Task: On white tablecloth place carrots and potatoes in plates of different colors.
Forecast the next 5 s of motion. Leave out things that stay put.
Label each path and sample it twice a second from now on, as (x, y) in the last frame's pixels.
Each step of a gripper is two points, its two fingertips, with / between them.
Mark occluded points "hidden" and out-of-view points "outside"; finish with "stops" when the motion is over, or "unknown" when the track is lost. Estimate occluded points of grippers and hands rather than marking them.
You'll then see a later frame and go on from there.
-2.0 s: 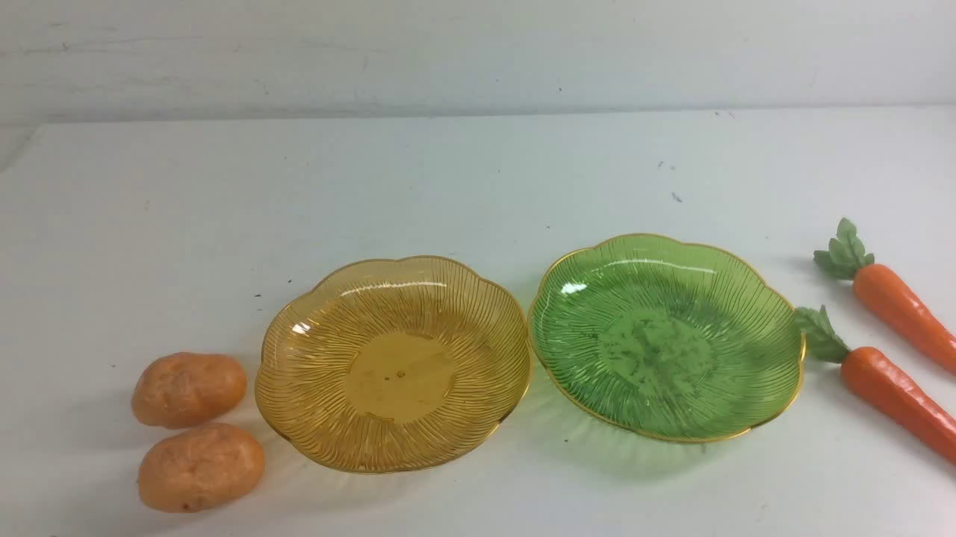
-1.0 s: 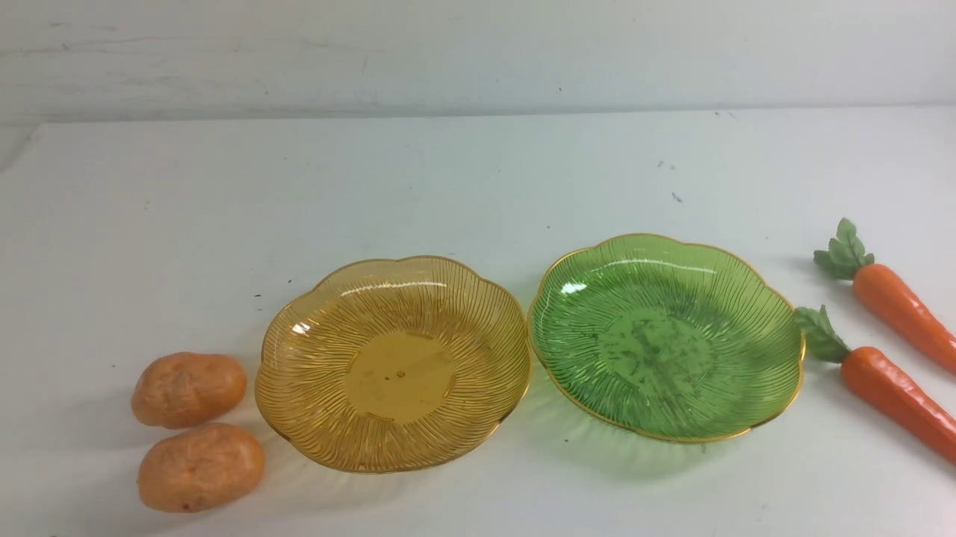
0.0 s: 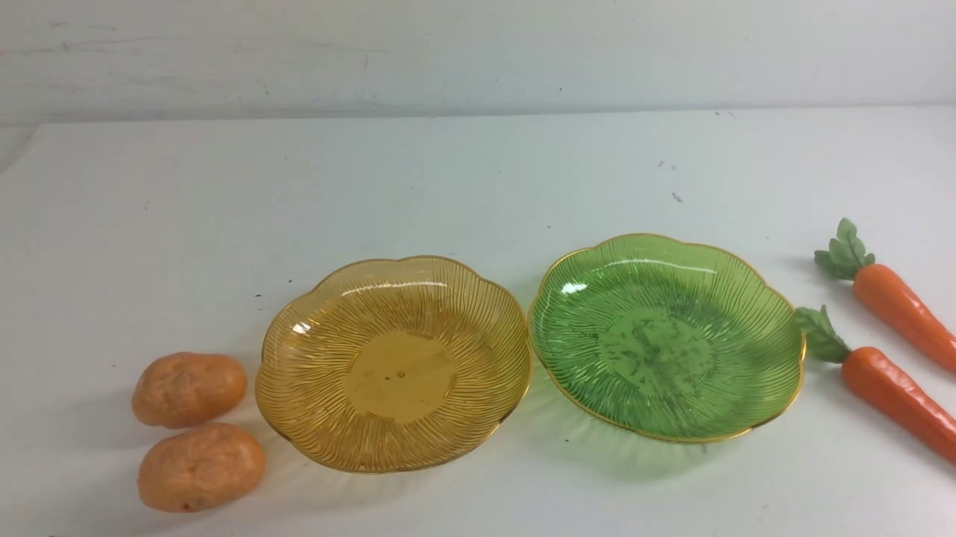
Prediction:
orange carrot with green leaves: (890, 391) (890, 391) (890, 391) (890, 391) (900, 384) (886, 302) (770, 242) (648, 312) (631, 343) stops
robot's right gripper: outside outside outside (941, 486)/outside outside (933, 296)/outside (686, 324)/(718, 325) (655, 357)/(713, 354) (828, 264)/(844, 259) (931, 345)/outside (919, 384)/(955, 386)

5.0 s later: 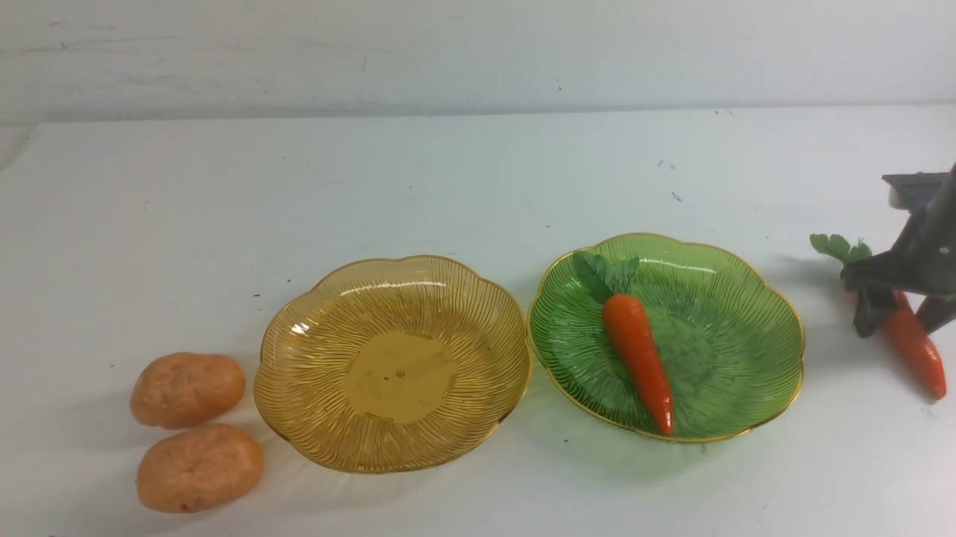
orange carrot with green leaves: (889, 313) (844, 219) (686, 292) (671, 322) stops
light brown potato: (200, 467) (200, 467) (200, 467) (200, 467) (200, 467) (200, 467) (200, 467) (200, 467) (201, 468) (208, 449) (225, 338)
robot's left gripper: outside outside outside outside outside (92, 513)/(92, 513) (112, 496)/(112, 496) (154, 476)/(186, 481) (175, 432)/(239, 474) (190, 453)/(245, 484) (158, 421)/(206, 437)
robot's right gripper: (919, 384)/(955, 386) (730, 327)/(761, 328) (687, 348)/(748, 347) (752, 285)/(758, 284) (932, 381)/(932, 381) outside outside outside stops

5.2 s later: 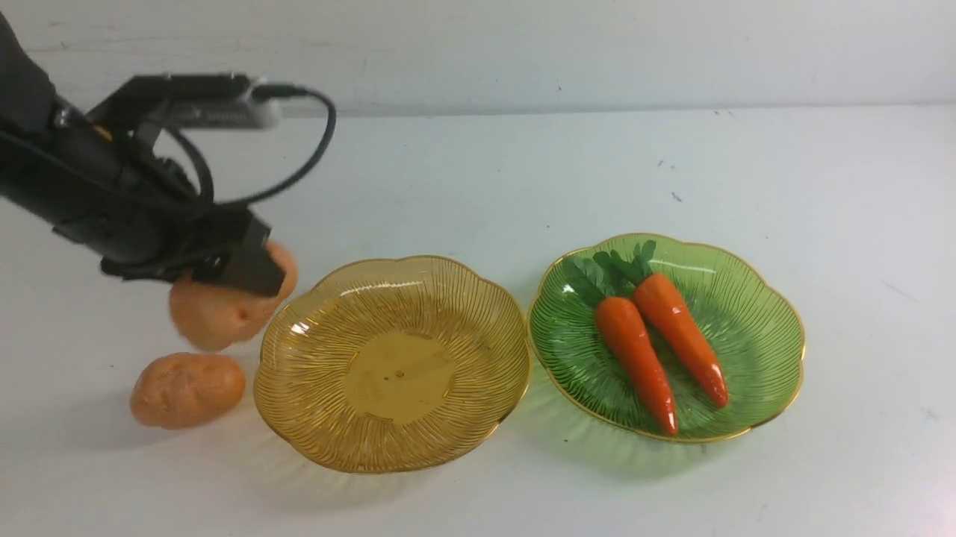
light brown potato: (232, 294) (405, 341) (419, 358) (415, 379) (414, 374) (412, 368) (411, 367) (410, 368) (410, 368) (412, 372) (418, 377)
light brown potato: (188, 389) (188, 389) (188, 389) (188, 389) (185, 389) (182, 388) (152, 368) (229, 354) (306, 339) (351, 327) (349, 323)
robot's left gripper: (220, 283)/(270, 287) (390, 344)/(442, 350) (377, 303)/(425, 312) (190, 300)/(191, 300) (168, 318)/(201, 331) (150, 360)/(206, 397) (130, 366)/(161, 387) (314, 278)/(352, 283) (317, 252)/(374, 261) (341, 218)/(341, 218) (341, 218)/(341, 218)

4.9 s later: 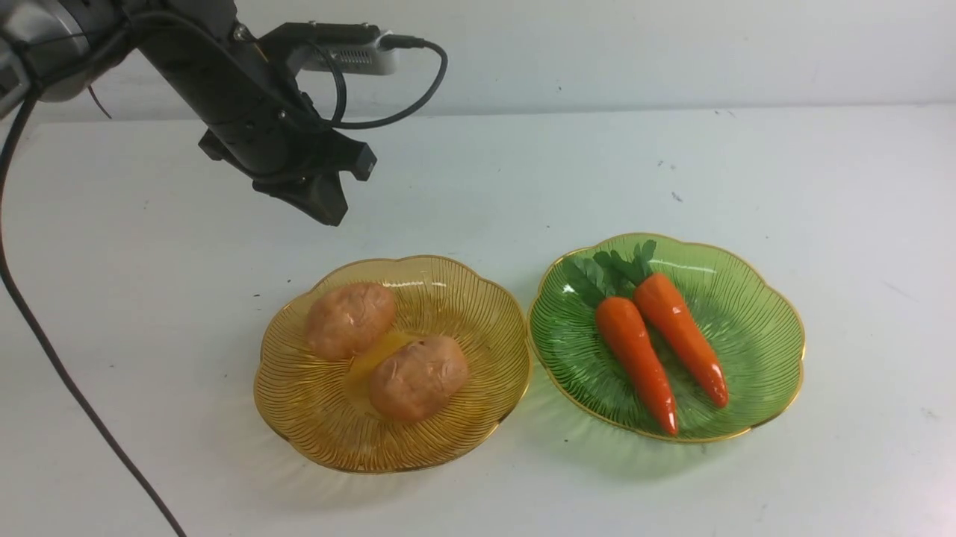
robot's left gripper: (341, 218)/(341, 218) (340, 218)/(340, 218) (339, 218)/(339, 218) (307, 160)/(307, 160) (126, 422)/(126, 422) (37, 491)/(37, 491) (15, 467)/(15, 467) (46, 536)/(46, 536) outside stops

